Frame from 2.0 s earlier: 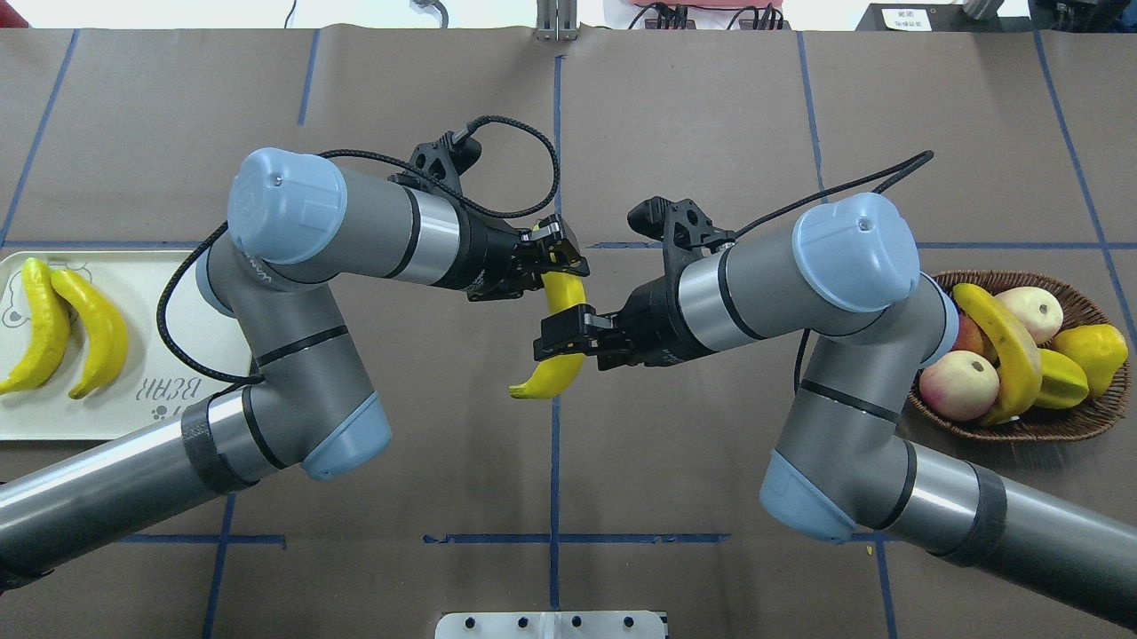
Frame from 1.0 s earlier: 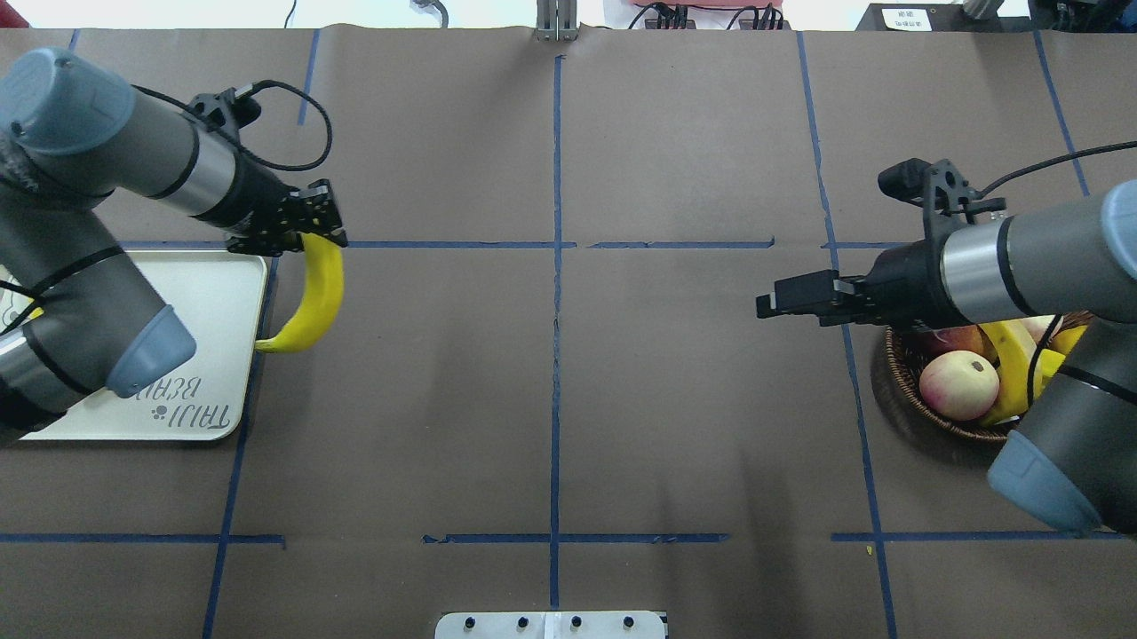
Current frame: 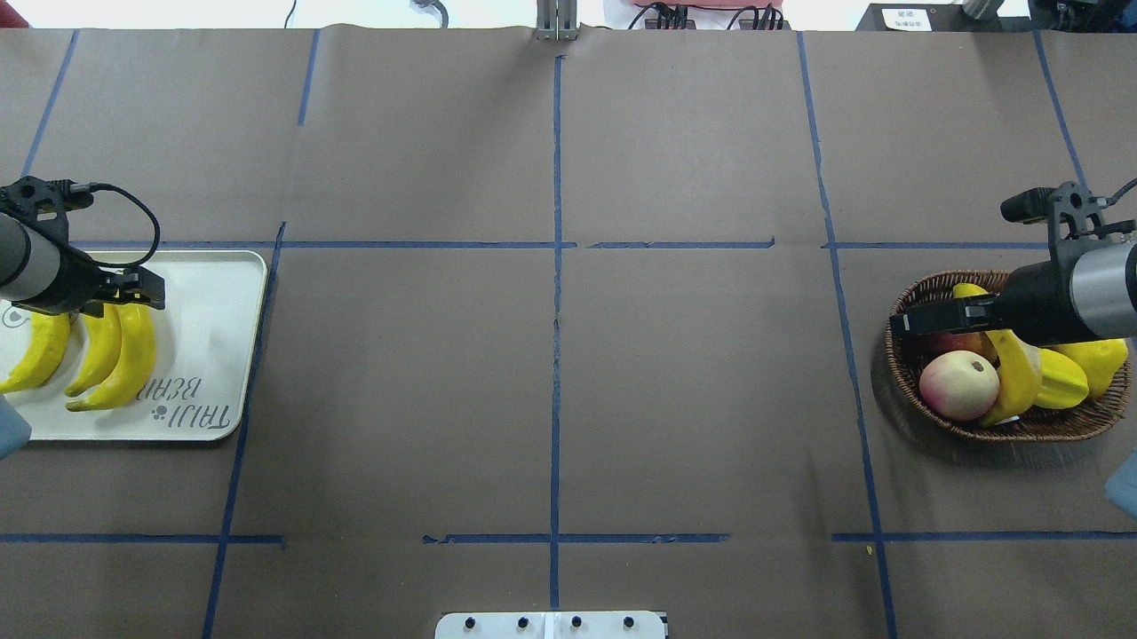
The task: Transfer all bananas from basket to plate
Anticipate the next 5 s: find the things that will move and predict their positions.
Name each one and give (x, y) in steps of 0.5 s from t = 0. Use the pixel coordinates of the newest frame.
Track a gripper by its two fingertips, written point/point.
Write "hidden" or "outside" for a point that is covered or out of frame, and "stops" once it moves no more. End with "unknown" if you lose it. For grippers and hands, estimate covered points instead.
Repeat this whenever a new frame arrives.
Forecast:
yellow banana: (1007, 350) (1007, 350) (1007, 350) (1007, 350) (1007, 350) (1007, 350) (1007, 349) (1007, 346) (1011, 342) (1043, 307) (940, 255)
robot's left gripper: (109, 309)/(156, 303) (102, 306)/(170, 297) (105, 299)/(173, 288) (107, 298)/(175, 286) (107, 298)/(175, 287) (108, 297)/(175, 286) (109, 296)/(176, 285) (109, 296)/(177, 285) (109, 296)/(177, 285) (111, 294)/(178, 283) (179, 270)/(242, 251)
robot's right gripper: (891, 325)/(949, 321) (933, 345)/(992, 337) (989, 344)/(1049, 343) (981, 327)/(1039, 330) (967, 343)/(1023, 345) (980, 356)/(1036, 357) (994, 373)/(1052, 375) (997, 377)/(1037, 379) (1001, 375)/(1024, 376) (1032, 338)/(1051, 339) (888, 281)/(907, 283)

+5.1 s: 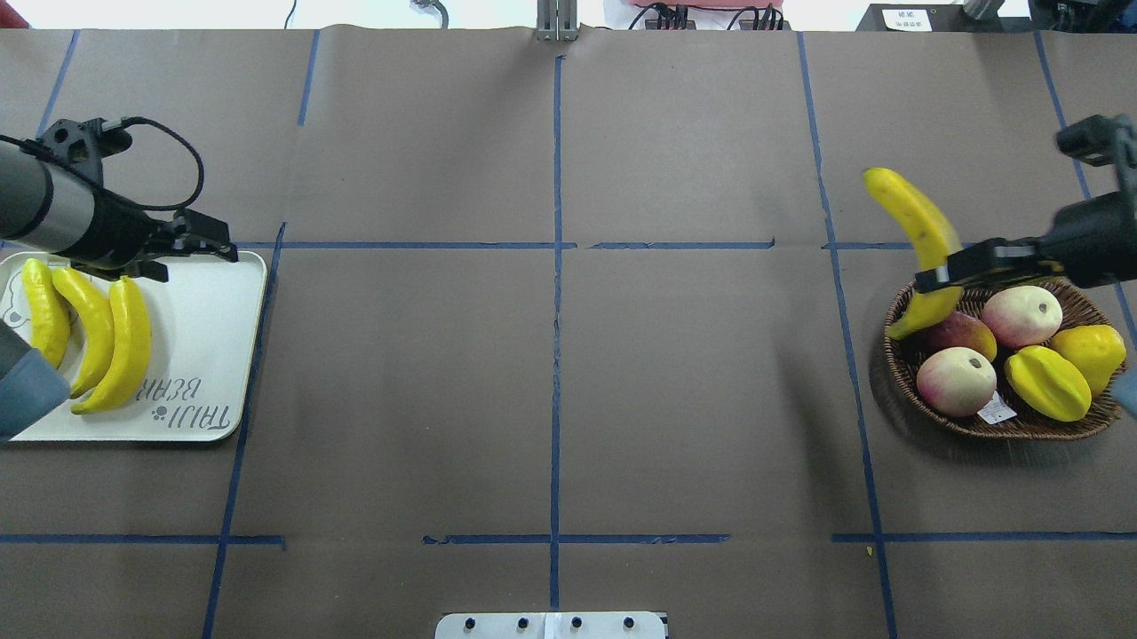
yellow banana: (926, 249) (678, 277) (598, 311) (586, 312) (573, 313) (567, 316) (568, 323) (541, 327) (436, 312) (330, 297) (236, 287)
robot's left gripper: (196, 264)/(259, 243) (325, 246)/(379, 207) (456, 248)/(508, 196) (518, 244)/(571, 192) (530, 267)/(583, 217) (540, 273)/(592, 224) (562, 286)/(592, 258) (569, 281)/(588, 265) (550, 260)/(568, 244) (419, 227)/(435, 212) (232, 247)/(250, 237)
robot's right gripper: (854, 281)/(874, 284) (650, 318)/(673, 322) (580, 353)/(604, 355) (553, 361)/(578, 363) (548, 356)/(573, 358) (550, 352)/(575, 354) (550, 351)/(575, 353) (546, 350)/(592, 354) (552, 359)/(616, 364) (620, 369)/(686, 375) (724, 313)/(796, 307)

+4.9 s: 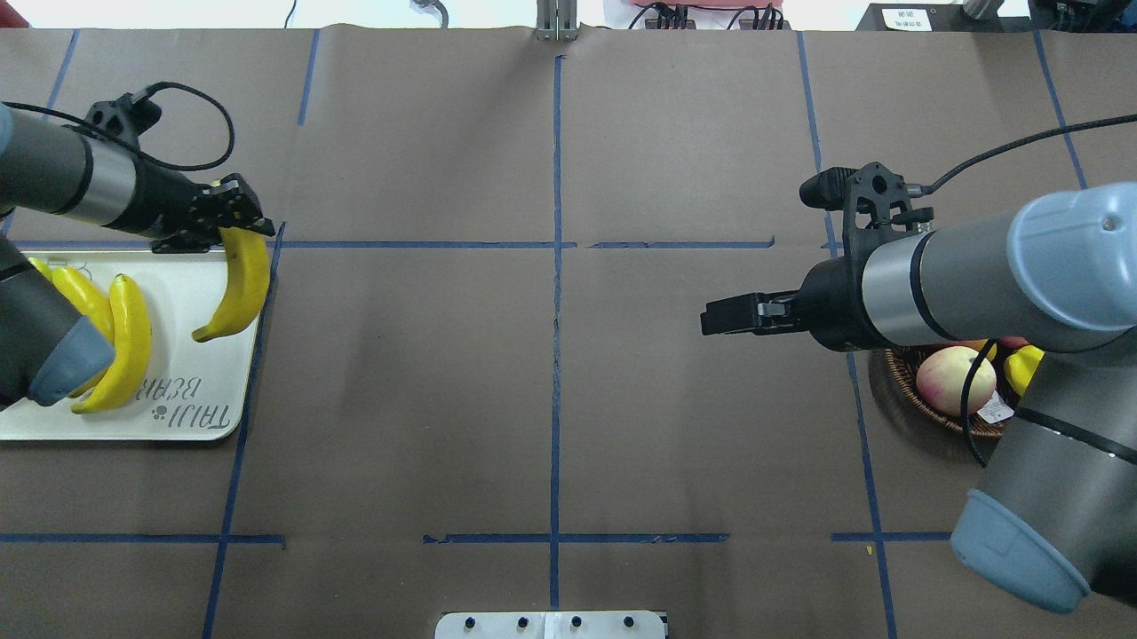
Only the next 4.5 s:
yellow banana: (240, 284) (212, 307) (192, 323) stops
robot's left gripper: (255, 241)/(273, 230) (159, 277)/(187, 266) (99, 284)/(160, 267) outside/(48, 239) outside outside outside stops
robot's right gripper: (708, 322)/(779, 319) (811, 254)/(883, 247) (960, 220)/(1029, 205) (1104, 230)/outside outside outside outside outside outside outside

